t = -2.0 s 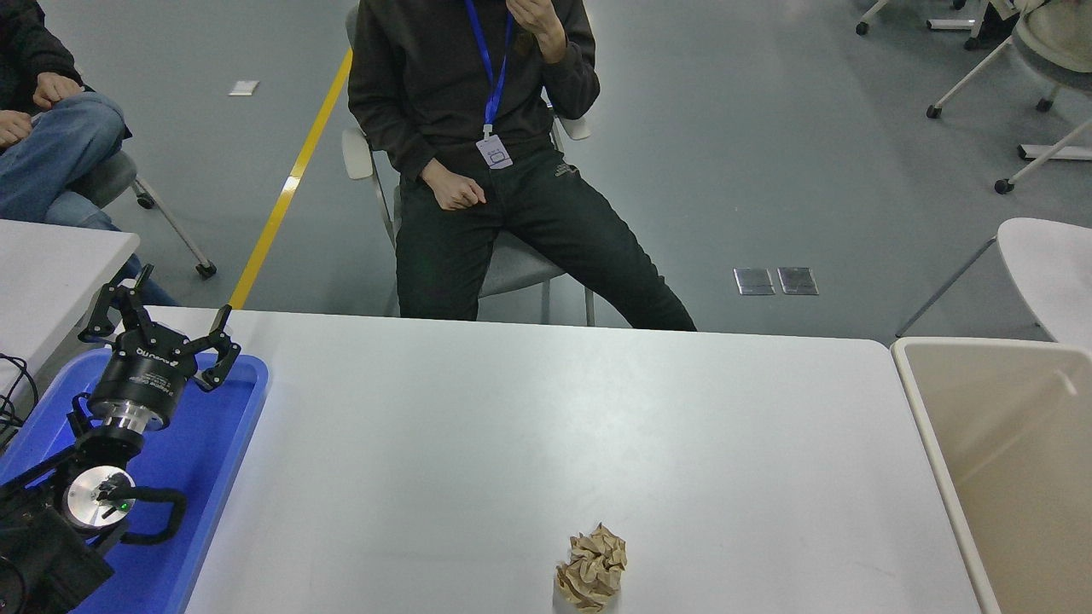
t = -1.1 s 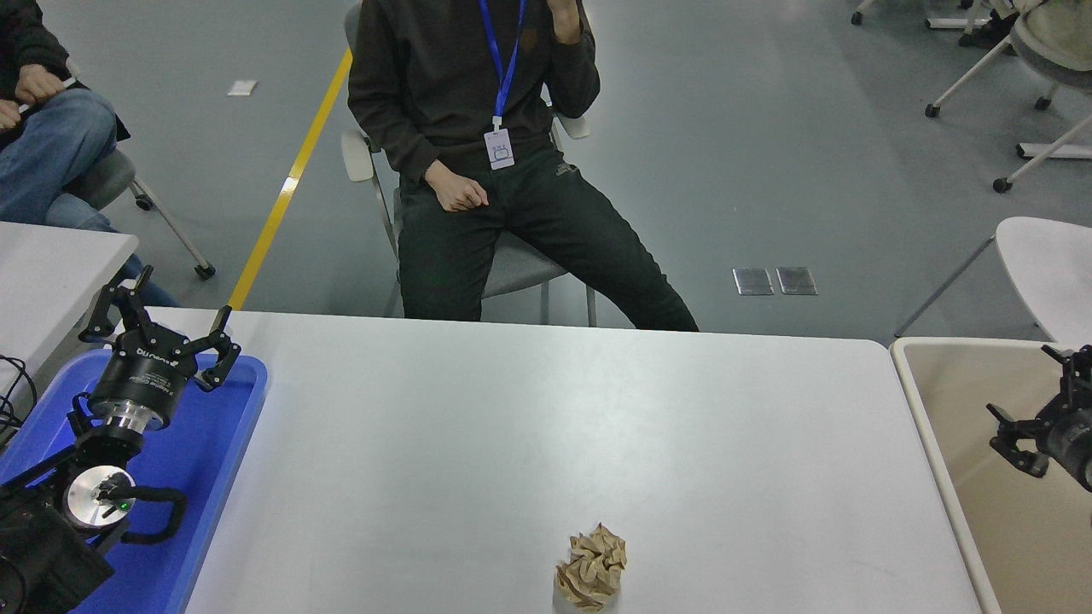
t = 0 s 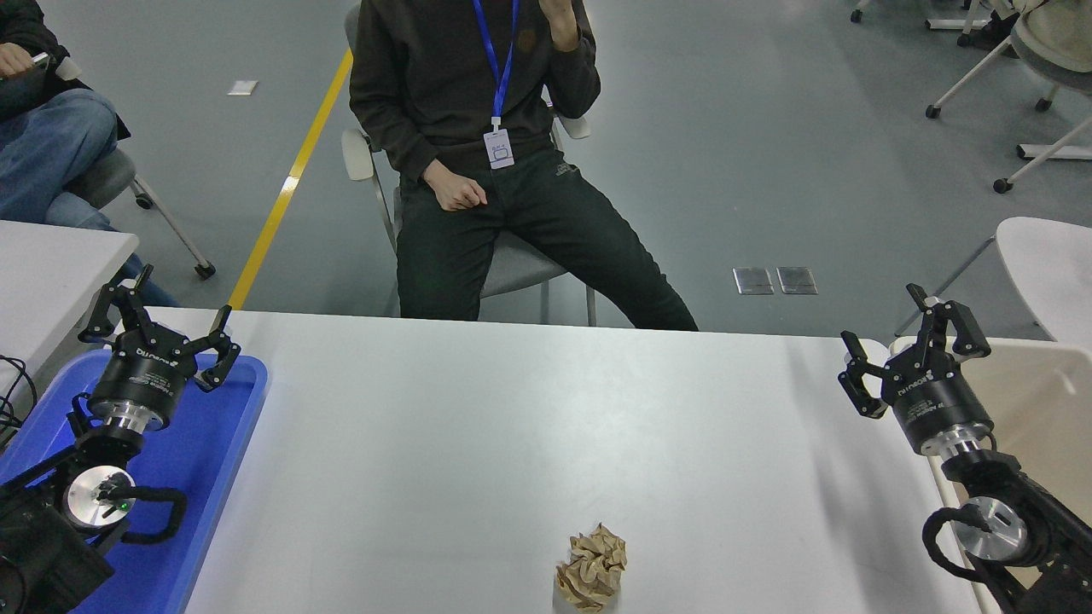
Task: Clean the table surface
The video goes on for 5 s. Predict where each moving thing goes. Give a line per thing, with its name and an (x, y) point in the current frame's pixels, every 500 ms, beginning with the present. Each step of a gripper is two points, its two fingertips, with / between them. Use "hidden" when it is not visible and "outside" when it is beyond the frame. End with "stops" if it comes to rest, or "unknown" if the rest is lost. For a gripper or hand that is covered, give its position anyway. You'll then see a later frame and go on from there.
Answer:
robot's right gripper: (911, 283)/(849, 325) (872, 291)/(817, 336) (845, 288)/(799, 340) (851, 284)/(814, 344) (830, 309)/(808, 377) (773, 350)/(775, 416) (746, 433)/(772, 482) (709, 467)/(759, 477) (637, 500)/(694, 479) (591, 555)/(644, 510) (559, 575)/(613, 530)

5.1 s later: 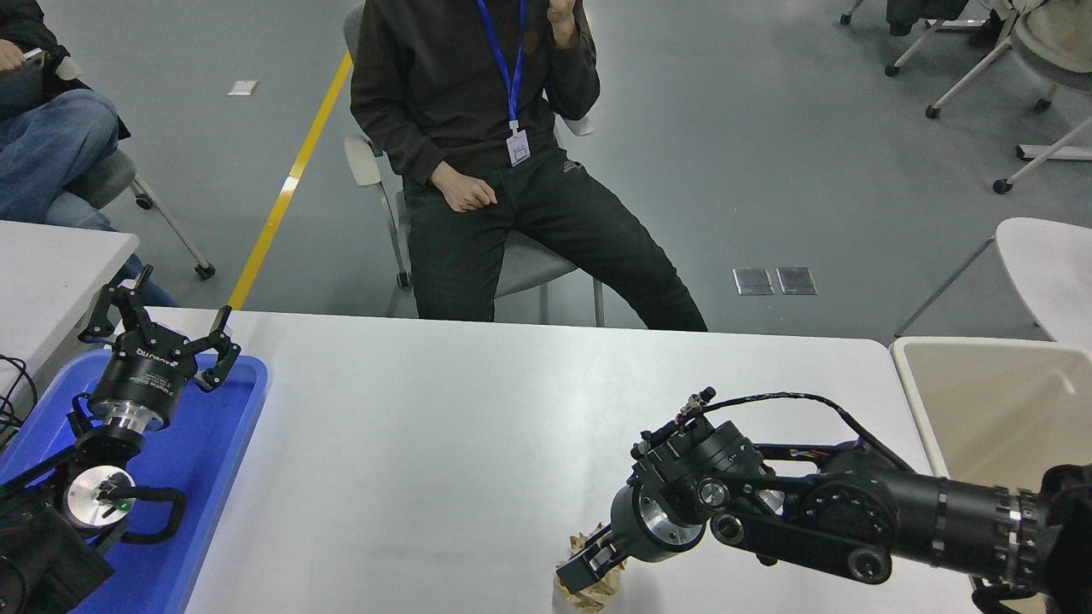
crumpled brown paper ball: (592, 568) (592, 568) (592, 568) (589, 567) (584, 561) (572, 500) (604, 412) (656, 331) (733, 262) (834, 237) (941, 250)
robot's right gripper: (560, 580)/(613, 536) (561, 579)/(615, 540) (568, 606)/(621, 565) (566, 588)/(607, 559) (578, 584)/(578, 584) (559, 531)/(559, 531) (596, 425)/(596, 425) (650, 337)/(650, 337) (735, 262)/(735, 262) (825, 250)/(825, 250) (942, 255)/(942, 255)

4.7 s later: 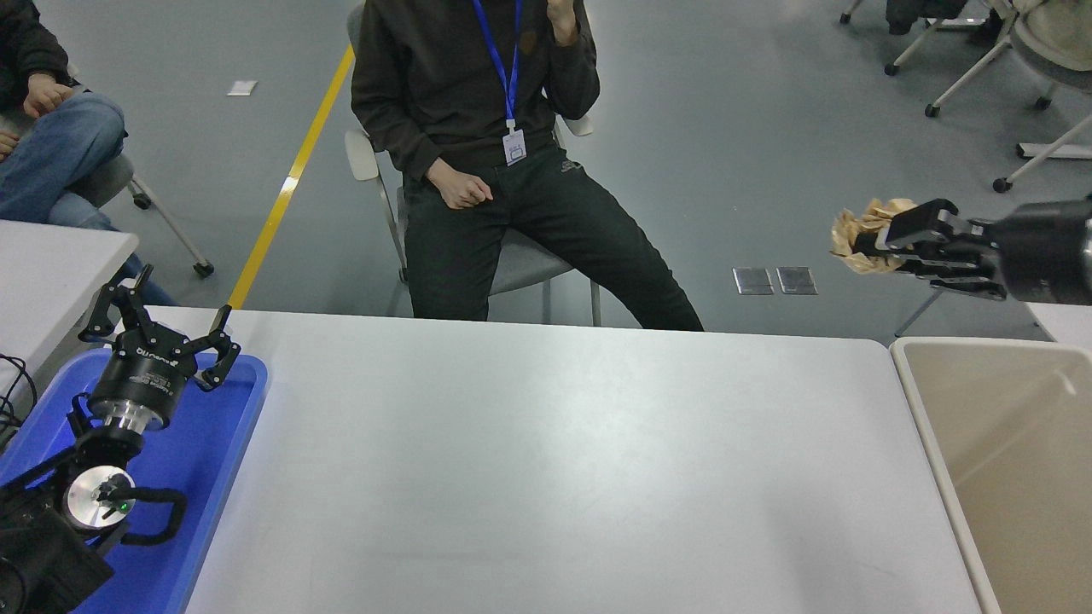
crumpled brown paper ball: (874, 235) (980, 259) (1053, 297) (1089, 326) (1090, 362) (1084, 412) (1073, 439) (1069, 451) (1077, 454) hidden hidden
robot's right gripper: (869, 246)/(869, 246) (976, 268)/(976, 268) (1054, 301)/(1054, 301) outside outside (1080, 415)/(1080, 415) (1050, 447)/(1050, 447) (1057, 452)/(1057, 452) (1082, 426)/(1074, 483) outside/(1081, 495) outside/(1084, 508)

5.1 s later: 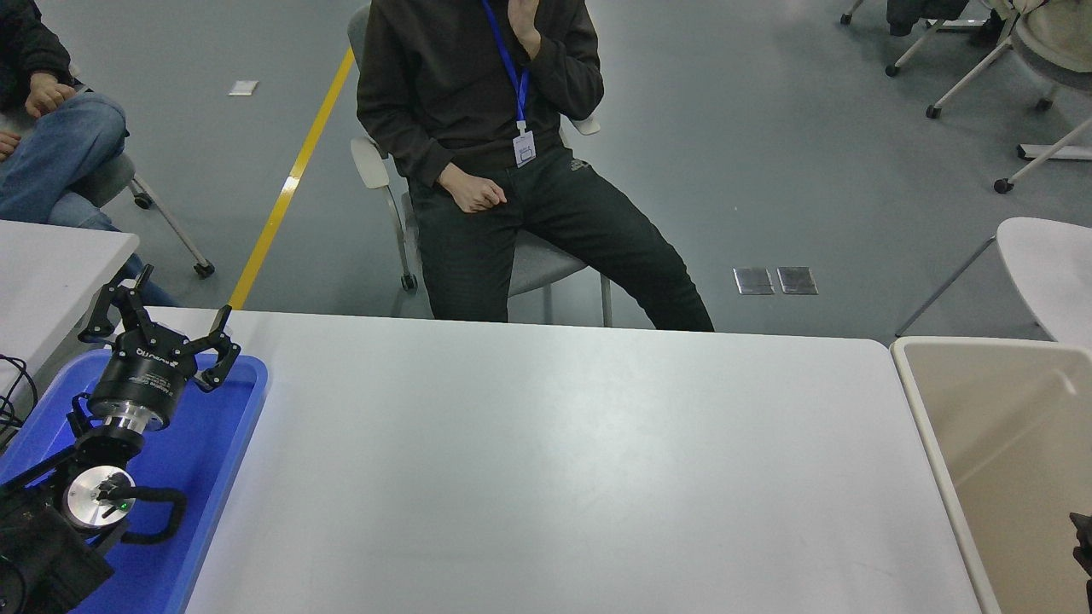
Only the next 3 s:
robot's right gripper: outside/(1085, 509) outside/(1083, 504) outside/(1075, 502) outside/(1072, 479) outside/(1045, 386) (989, 288)/(929, 334) (916, 268)/(855, 309)

